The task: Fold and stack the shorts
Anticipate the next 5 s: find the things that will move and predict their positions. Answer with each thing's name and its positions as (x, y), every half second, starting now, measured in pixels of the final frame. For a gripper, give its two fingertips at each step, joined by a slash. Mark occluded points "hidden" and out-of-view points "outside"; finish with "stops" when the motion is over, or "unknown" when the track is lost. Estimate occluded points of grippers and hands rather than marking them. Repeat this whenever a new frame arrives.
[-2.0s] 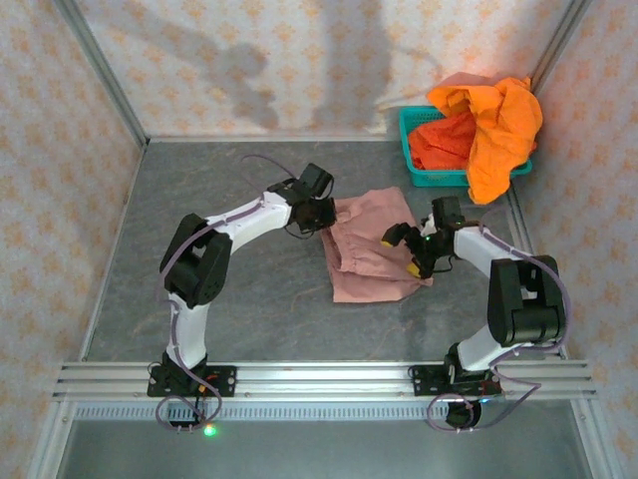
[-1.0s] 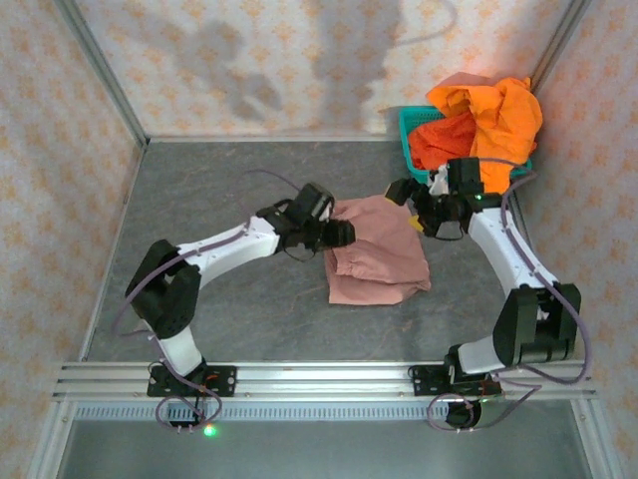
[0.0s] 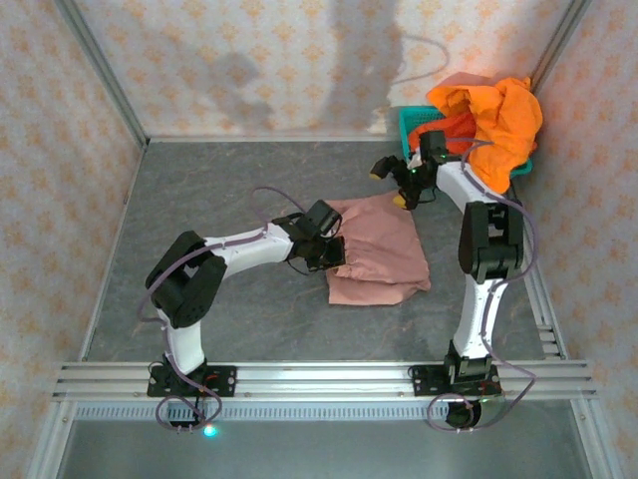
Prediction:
pink folded shorts: (377, 250) (368, 258) (358, 266) (355, 268) (353, 268) (350, 268) (350, 267) stops
robot's left gripper: (342, 262)/(342, 262) (332, 271)/(332, 271) (321, 285)/(321, 285) (318, 285)/(318, 285) (311, 287)/(311, 287) (305, 296)/(308, 295) (289, 250)/(307, 244) (305, 253)/(315, 249) (312, 246)/(314, 245) (303, 243)/(304, 242) (286, 239)/(311, 228)
robot's right gripper: (373, 177)/(393, 199) (371, 174)/(392, 195) (357, 181)/(381, 198) (342, 201)/(368, 217) (339, 204)/(364, 220) (337, 202)/(361, 220) (345, 181)/(370, 199) (361, 237)/(385, 257) (361, 260)/(385, 282) (362, 276)/(386, 298) (362, 271)/(387, 291)

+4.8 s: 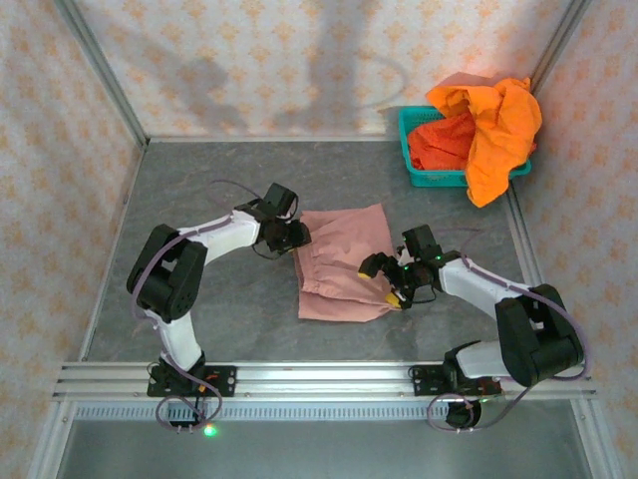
pink folded shorts: (346, 264) (346, 264) (346, 264) (345, 264) (345, 264) (386, 263) (428, 262) (464, 262) (480, 267) stops
robot's left gripper: (296, 244)/(306, 240) (306, 233)/(332, 219) (314, 278)/(341, 264) (312, 278)/(340, 266) (310, 275)/(338, 264) (276, 232)/(309, 226) (267, 234)/(300, 228) (264, 237)/(297, 232) (265, 238)/(298, 232) (261, 235)/(294, 228) (256, 240)/(288, 232)
robot's right gripper: (361, 275)/(385, 297) (368, 244)/(394, 260) (380, 243)/(409, 255) (377, 251)/(398, 259) (379, 258)/(385, 260) (415, 252)/(415, 252) (470, 237)/(471, 237) (509, 238)/(509, 238) (524, 241)/(524, 241) (507, 245)/(532, 247) (469, 155)/(500, 177)

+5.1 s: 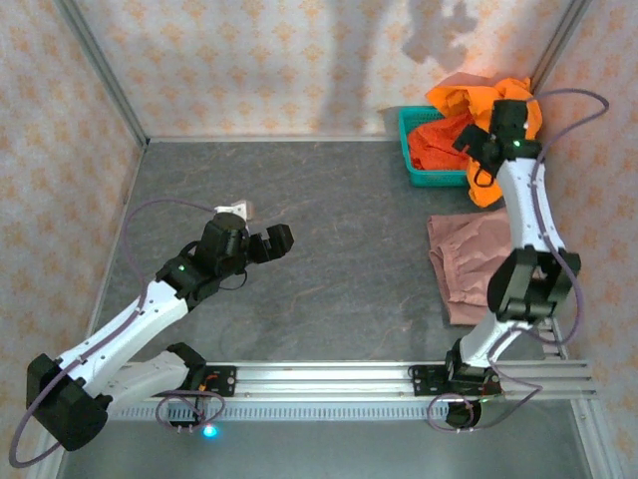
bright orange shorts: (494, 130) (492, 127) (489, 125) (486, 123) (485, 118) (426, 104) (373, 121) (324, 158) (275, 195) stops
robot's left gripper: (256, 240)/(288, 232) (255, 239)/(286, 231) (253, 238)/(284, 230) (253, 238)/(284, 230) (252, 240)/(283, 231) (252, 240)/(283, 230) (250, 238)/(281, 229) (227, 236)/(260, 223) (190, 250)/(210, 219) (203, 242)/(207, 211) (210, 214)/(211, 197)
robot's right gripper: (466, 144)/(497, 165) (477, 144)/(506, 156) (487, 161)/(488, 162) (511, 115)/(511, 115) (526, 73)/(527, 74) (480, 41)/(481, 42) (333, 58)/(333, 59) (352, 177)/(389, 180) (351, 224)/(383, 233) (352, 219)/(378, 236) (355, 218)/(380, 236)

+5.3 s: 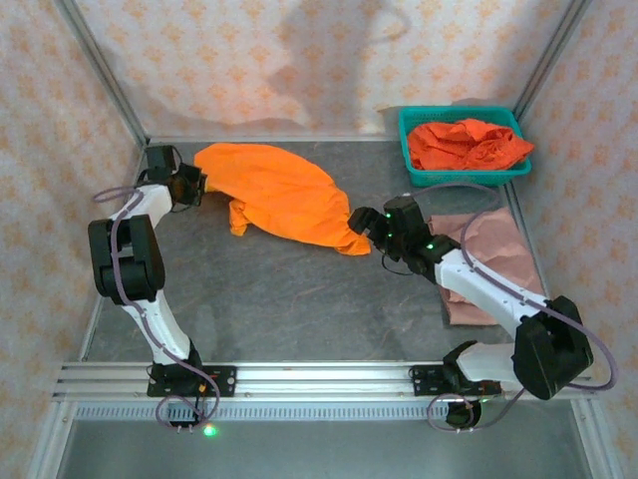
bright orange shorts: (280, 195) (266, 195) (257, 199) (257, 205) (256, 208) (255, 208) (257, 199) (259, 190) (285, 207) (310, 224) (320, 231)
robot's left gripper: (205, 181)/(205, 181) (201, 125)/(201, 125) (209, 126)/(209, 126) (211, 146)/(211, 146) (213, 154)/(213, 154) (214, 157)/(214, 157) (208, 141)/(208, 141) (198, 98)/(207, 86) (226, 177)/(252, 152) (255, 259)/(274, 247) (270, 274)/(280, 267)
robot's right gripper: (355, 220)/(380, 238) (351, 229)/(382, 237) (340, 239)/(370, 243) (317, 256)/(341, 247) (319, 261)/(339, 250) (323, 262)/(329, 258) (326, 242)/(326, 242) (330, 191)/(330, 191) (368, 184)/(369, 184) (403, 205)/(403, 205) (399, 210)/(400, 210)

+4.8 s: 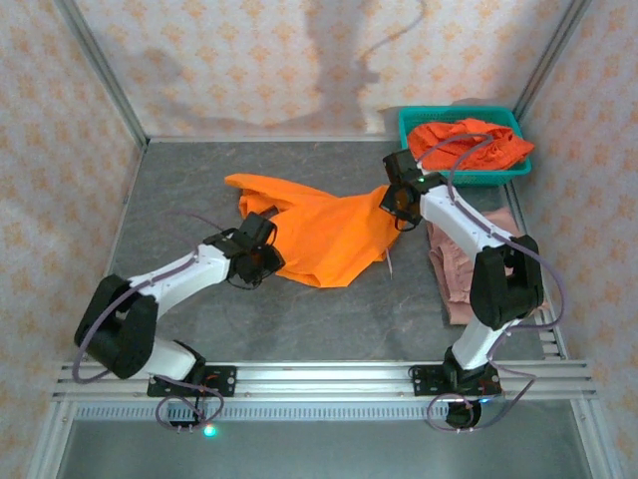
bright orange shorts: (320, 231) (320, 231) (320, 231) (324, 219) (323, 211) (319, 229) (316, 231) (316, 231) (316, 230) (317, 228) (328, 210)
robot's left gripper: (266, 272)/(278, 264) (275, 272)/(283, 267) (282, 265)/(282, 265) (265, 228)/(265, 228) (236, 206)/(236, 206) (244, 241)/(260, 230) (255, 289)/(274, 278) (263, 308)/(279, 302) (268, 303)/(281, 299) (281, 298)/(283, 297) (261, 233)/(261, 233)
robot's right gripper: (399, 208)/(400, 208) (400, 210)/(400, 210) (400, 210)/(401, 210) (412, 208)/(413, 209) (413, 203)/(414, 204) (410, 214)/(411, 214) (408, 216)/(409, 216) (408, 216)/(409, 217) (408, 217)/(409, 217) (408, 217)/(409, 218) (411, 209)/(411, 210)

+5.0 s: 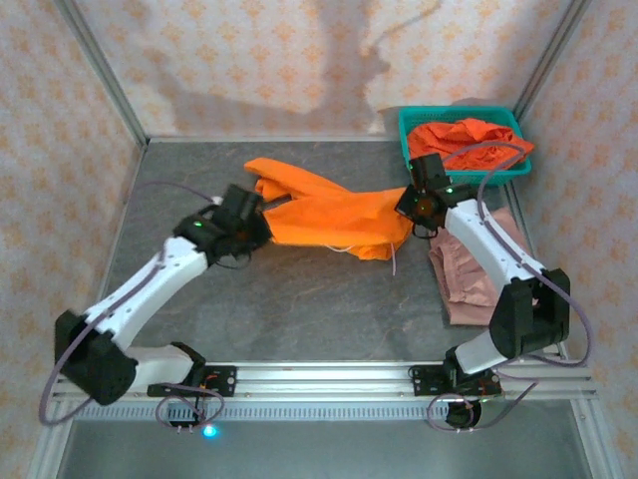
bright orange shorts: (328, 210) (295, 171) (260, 163) (224, 176) (269, 197) (296, 208) stops
robot's left gripper: (263, 235)/(263, 235) (185, 129)/(185, 129) (104, 53)/(104, 53) (44, 21)/(44, 21) (156, 49)/(156, 49) (218, 110)/(218, 110) (213, 106)/(231, 86) (200, 125)/(229, 108) (240, 230)/(264, 230) (242, 231)/(260, 233) (245, 226)/(249, 227)
robot's right gripper: (411, 210)/(411, 210) (407, 165)/(408, 165) (382, 134)/(382, 135) (325, 150)/(325, 150) (376, 177)/(376, 177) (383, 187)/(384, 187) (376, 140)/(395, 156) (352, 146)/(378, 166) (335, 211)/(363, 225) (335, 215)/(364, 228) (336, 219)/(366, 232)

